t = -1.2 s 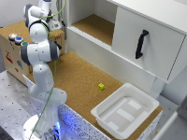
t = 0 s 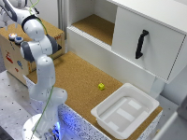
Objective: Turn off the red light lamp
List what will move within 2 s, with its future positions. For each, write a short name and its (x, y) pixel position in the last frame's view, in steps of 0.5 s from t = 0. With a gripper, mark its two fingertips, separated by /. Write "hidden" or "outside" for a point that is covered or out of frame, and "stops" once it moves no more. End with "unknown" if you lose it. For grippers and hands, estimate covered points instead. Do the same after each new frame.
gripper: (17, 23)/(8, 25) (14, 23)/(5, 25) (10, 24)/(7, 24) (10, 27)/(10, 27) (12, 30)/(12, 30)

